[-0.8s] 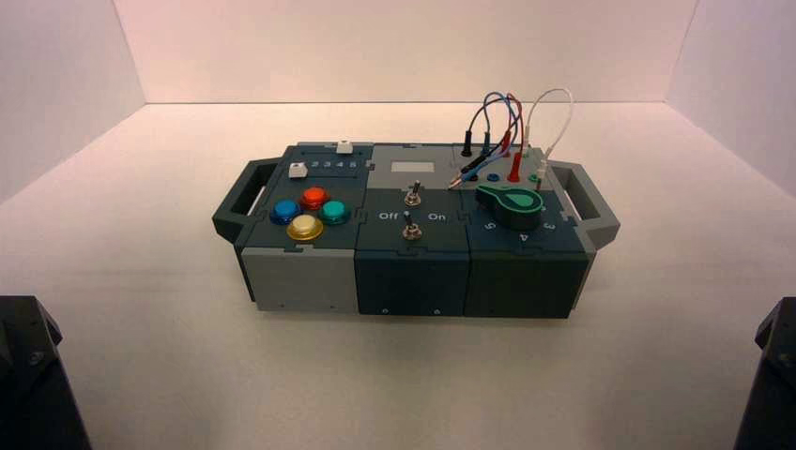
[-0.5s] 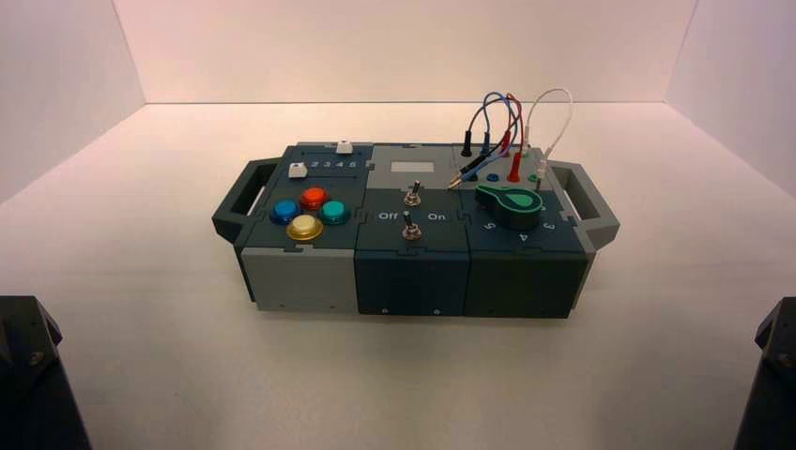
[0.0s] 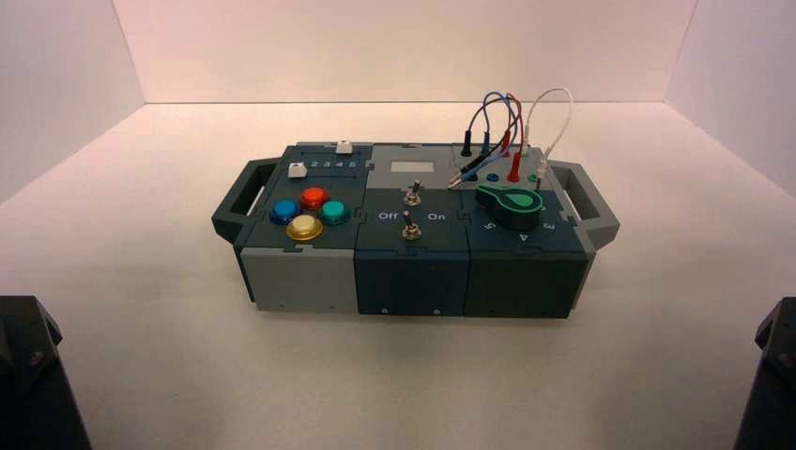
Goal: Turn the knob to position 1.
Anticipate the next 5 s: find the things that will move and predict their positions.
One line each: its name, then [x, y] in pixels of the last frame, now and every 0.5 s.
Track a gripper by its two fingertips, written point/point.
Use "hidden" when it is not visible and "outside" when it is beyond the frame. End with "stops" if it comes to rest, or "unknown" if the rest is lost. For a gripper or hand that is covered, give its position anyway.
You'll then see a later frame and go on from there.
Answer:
right gripper: outside outside outside [517, 134]/[523, 138] [493, 177]/[501, 179] [479, 191]/[486, 194] [472, 197]/[480, 199] [471, 193]/[479, 196] [473, 190]/[480, 192] [480, 187]/[487, 189] [485, 184]/[493, 187]

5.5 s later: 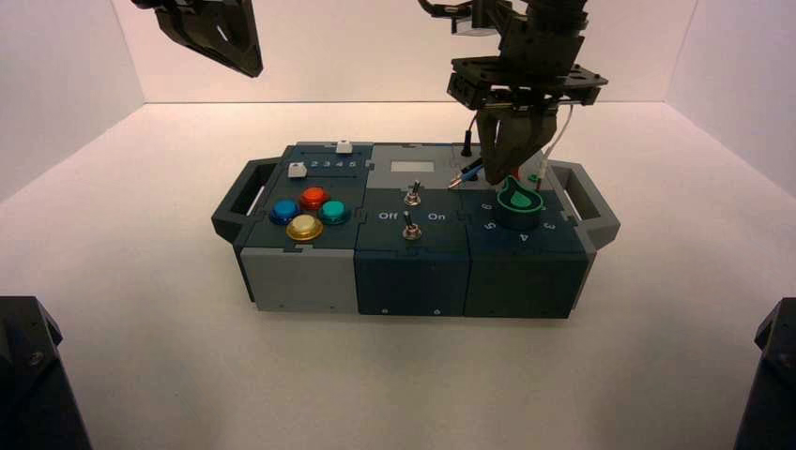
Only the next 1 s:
right gripper: [488, 183]/[495, 185] [499, 168]/[506, 170] [511, 153]/[518, 155]

